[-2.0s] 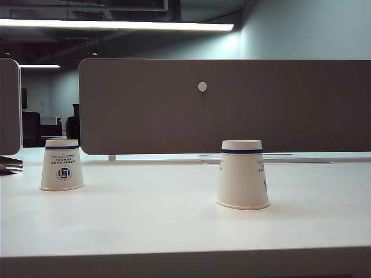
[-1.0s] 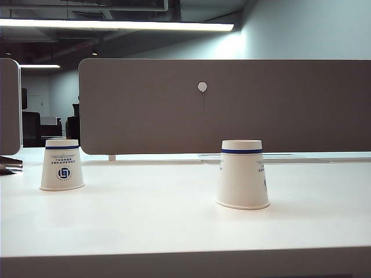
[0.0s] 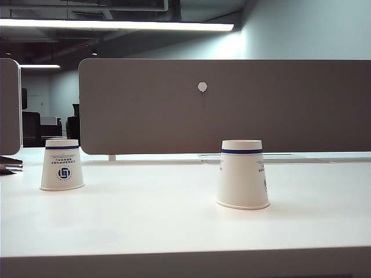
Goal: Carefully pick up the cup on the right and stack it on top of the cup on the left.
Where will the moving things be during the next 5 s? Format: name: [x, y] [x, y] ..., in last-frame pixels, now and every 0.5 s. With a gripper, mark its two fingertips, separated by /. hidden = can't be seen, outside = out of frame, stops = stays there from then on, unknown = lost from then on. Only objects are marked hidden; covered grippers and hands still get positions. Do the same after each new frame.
robot's right gripper: outside outside outside outside outside [366, 57]/outside [290, 105]/[318, 111] [231, 116]/[274, 119] [216, 134]/[253, 135] [220, 138]/[251, 138] [222, 147]/[252, 147]

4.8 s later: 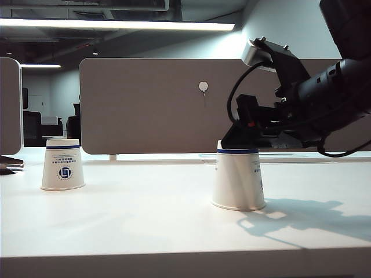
white paper cup with blue stripe: [238, 177] [238, 177] [238, 177] [238, 177] [237, 173] [231, 159] [175, 110] [136, 95] [108, 99] [77, 114] [47, 112]
white paper cup with blue stripe: [63, 165] [63, 165] [63, 165] [63, 165] [63, 165] [63, 165] [63, 165] [63, 165] [63, 165] [63, 165] [49, 166]
robot's right gripper: [222, 144]/[252, 144] [222, 149]/[252, 148] [220, 143]/[250, 142] [221, 143]/[249, 142] [222, 143]/[248, 142] [218, 128]/[244, 129] [177, 73]/[201, 78] [125, 60]/[149, 67] [100, 74]/[124, 80] [66, 89]/[90, 93] [41, 79]/[69, 84]

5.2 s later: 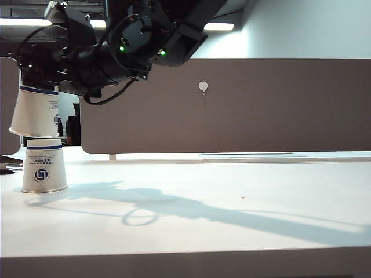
white paper cup with blue stripe: [37, 111] [48, 118] [57, 141] [64, 154] [72, 159] [77, 158] stops
white paper cup with blue stripe: [45, 167] [45, 167] [54, 168] [64, 167] [72, 166] [77, 166] stops
robot's right gripper: [25, 81]/[54, 87] [28, 84]/[57, 89] [39, 108]/[68, 111] [44, 133]/[73, 134] [53, 138]/[91, 139] [62, 98]/[98, 103] [137, 114]/[151, 117] [151, 119]/[162, 120] [169, 100]/[179, 100] [196, 77]/[207, 77] [219, 78]/[231, 77]

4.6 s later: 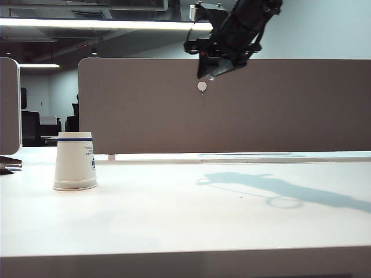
robot's right gripper: [199, 77]/[210, 76] [224, 75]/[236, 74] [286, 18]/[300, 18] [314, 26]/[329, 27] outside outside outside outside outside outside outside

